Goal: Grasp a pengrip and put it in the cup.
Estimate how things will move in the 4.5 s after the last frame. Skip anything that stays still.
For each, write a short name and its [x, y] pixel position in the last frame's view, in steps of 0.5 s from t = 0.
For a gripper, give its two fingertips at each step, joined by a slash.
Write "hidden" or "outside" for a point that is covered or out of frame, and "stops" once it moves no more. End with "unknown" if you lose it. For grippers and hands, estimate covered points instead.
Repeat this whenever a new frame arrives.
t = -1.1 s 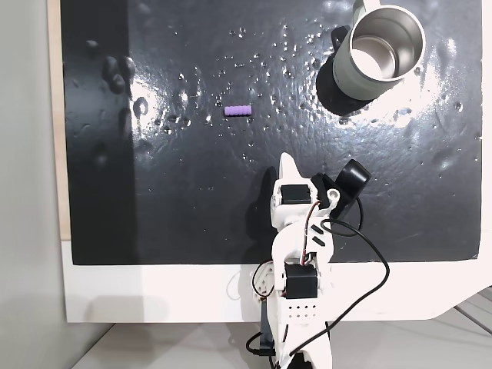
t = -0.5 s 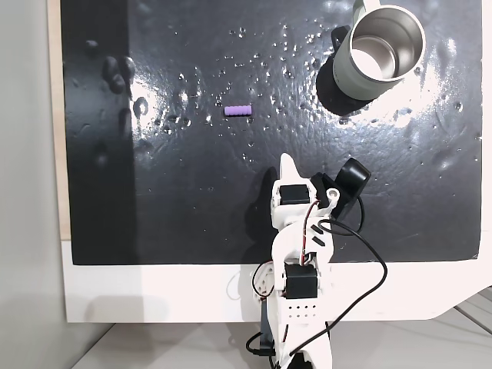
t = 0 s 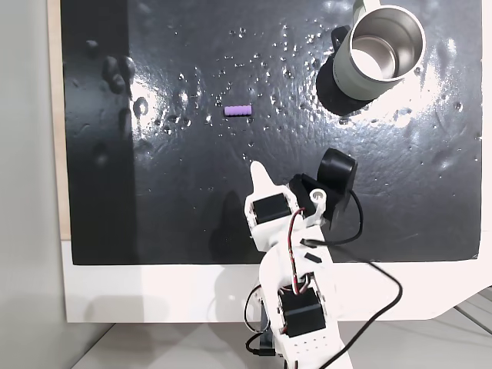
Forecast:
purple pen grip: [238, 111] hidden hidden hidden hidden hidden hidden [351, 48] [367, 49] [370, 63]
gripper: [261, 164]/[261, 164] [237, 136]/[237, 134] [239, 130]/[241, 96] [240, 127]/[242, 97] [240, 126]/[242, 100] [240, 121]/[240, 120] [245, 98]/[245, 96] [330, 59]/[330, 57] [383, 48]/[384, 46] [388, 50]/outside

